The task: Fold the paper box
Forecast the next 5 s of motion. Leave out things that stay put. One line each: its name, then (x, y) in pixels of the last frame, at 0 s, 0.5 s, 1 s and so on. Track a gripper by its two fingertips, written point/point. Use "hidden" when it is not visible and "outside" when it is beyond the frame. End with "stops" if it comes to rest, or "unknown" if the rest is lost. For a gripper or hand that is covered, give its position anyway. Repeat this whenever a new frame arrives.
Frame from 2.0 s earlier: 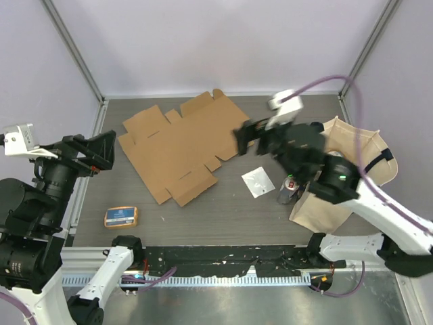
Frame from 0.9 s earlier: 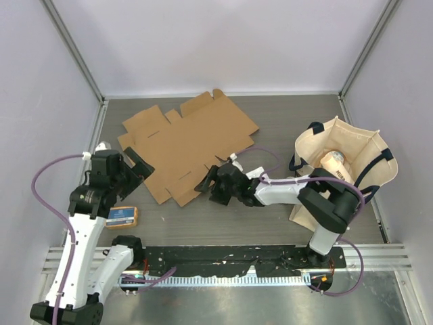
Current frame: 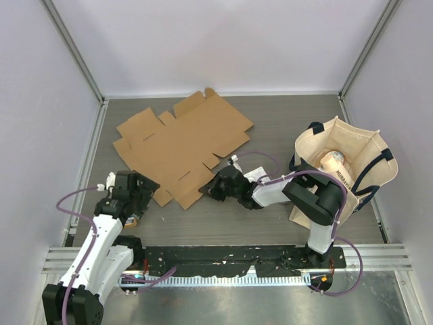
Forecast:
brown cardboard box blank: (181, 144) (177, 148) (175, 144) (174, 144) (167, 143) (180, 134) (190, 169) (195, 177) (195, 177) (195, 177) (199, 167)
robot's left gripper: (146, 206)/(157, 185) (150, 206)/(154, 185) (151, 203)/(153, 184) (145, 183)/(145, 182) (134, 153)/(135, 152) (139, 110)/(141, 110) (142, 112)/(149, 113) (155, 182)/(170, 168) (145, 223)/(154, 197) (156, 217)/(159, 206) (154, 185)/(154, 185)
robot's right gripper: (200, 191)/(200, 191) (199, 192)/(200, 192) (197, 186)/(197, 186) (194, 194)/(199, 198) (211, 171)/(222, 160) (197, 106)/(209, 93) (221, 65)/(238, 50) (213, 129)/(228, 121) (213, 147)/(227, 139) (221, 153)/(231, 147) (235, 150)/(236, 150)

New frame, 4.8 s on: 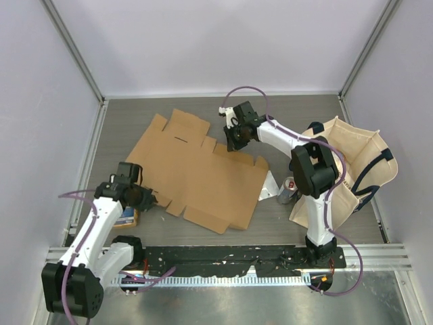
brown cardboard box blank: (197, 172) (205, 156) (206, 169) (206, 169) (206, 169) (206, 169) (209, 171) stops
robot's left gripper: (155, 202)/(155, 202) (156, 164)/(156, 164) (151, 158)/(163, 152) (144, 140)/(158, 128) (150, 131)/(160, 121) (150, 127)/(159, 118) (161, 126)/(162, 126) (164, 113)/(164, 113) (168, 105)/(168, 105) (171, 104)/(171, 104) (177, 103)/(178, 103)
robot's right gripper: (229, 150)/(229, 150) (248, 156)/(248, 156) (248, 174)/(262, 174) (229, 129)/(242, 130) (185, 127)/(187, 127) (197, 123)/(201, 123) (200, 122)/(205, 121) (205, 117)/(215, 108) (204, 107)/(214, 93) (202, 109)/(210, 94) (200, 111)/(205, 101)

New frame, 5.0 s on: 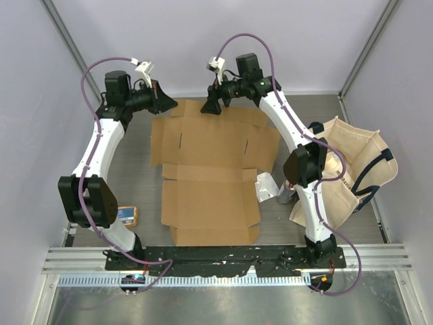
brown cardboard box blank: (211, 171) (208, 175) (202, 171) (203, 173) (201, 170) (202, 170) (204, 171) (206, 171) (207, 170) (209, 168) (207, 173)
robot's left gripper: (177, 103)/(177, 103) (177, 105)/(177, 105) (176, 102)/(176, 102) (165, 104)/(175, 100) (168, 97)/(172, 94) (188, 116)/(190, 114) (161, 156)/(174, 148) (155, 171)/(167, 164) (161, 164)/(179, 155) (173, 158)/(183, 154) (177, 160)/(188, 155)
robot's right gripper: (200, 112)/(206, 100) (200, 116)/(203, 109) (199, 113)/(199, 112) (199, 115)/(199, 115) (198, 113)/(198, 113) (193, 112)/(193, 112) (197, 118)/(197, 117) (196, 116)/(196, 116) (198, 115)/(199, 115) (198, 112)/(198, 111) (191, 122)/(191, 121)

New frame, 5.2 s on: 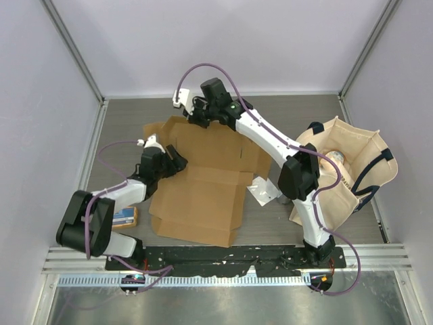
robot's left gripper: (174, 165)/(186, 160) (154, 147)/(169, 139) (162, 130)/(175, 126) (167, 127)/(175, 127) (172, 124)/(172, 124) (170, 125)/(170, 125) (168, 126)/(168, 126) (170, 128)/(170, 128) (155, 135)/(169, 130) (126, 160)/(139, 148) (137, 157)/(142, 149)
robot's right gripper: (189, 122)/(189, 121) (192, 122)/(192, 122) (193, 123)/(193, 122) (191, 123)/(191, 122) (191, 126)/(198, 109) (211, 105)/(229, 111) (201, 117)/(206, 132) (199, 122)/(200, 124) (198, 125)/(198, 126) (198, 130)/(198, 130) (198, 130)/(198, 130)

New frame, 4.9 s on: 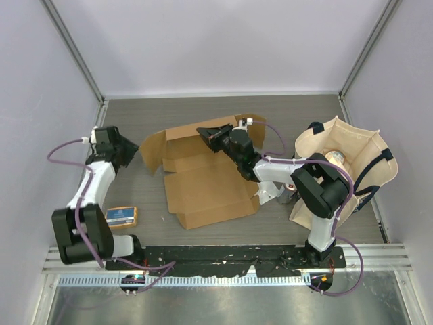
robot's left gripper: (132, 156)/(137, 147) (158, 160)/(161, 155) (171, 165)/(177, 159) (164, 166)/(172, 161) (158, 160)/(170, 156) (163, 153)/(172, 151) (158, 157)/(168, 155) (156, 156)/(171, 153) (155, 157)/(173, 154) (160, 157)/(179, 156) (166, 150)/(176, 148)

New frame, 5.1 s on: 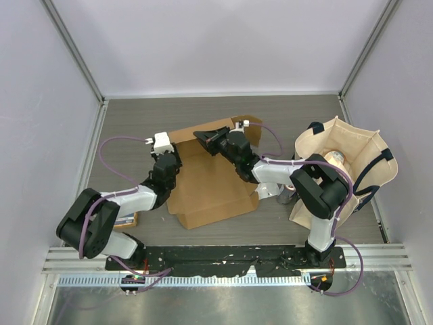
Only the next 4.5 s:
robot's left gripper: (166, 150)/(174, 149) (167, 146)/(168, 146) (158, 157)/(169, 151) (161, 156)/(168, 153) (165, 152)/(168, 151) (150, 158)/(164, 151) (160, 154)/(170, 150) (161, 149)/(162, 148) (159, 149)/(159, 149) (158, 150)/(158, 150)
robot's right gripper: (194, 134)/(194, 135) (196, 131)/(196, 132) (191, 135)/(191, 136) (190, 137)/(190, 137) (193, 133)/(193, 134) (192, 134)/(192, 134) (191, 133)/(191, 134) (191, 136)/(198, 147) (248, 152)/(259, 153) (236, 148)/(236, 148)

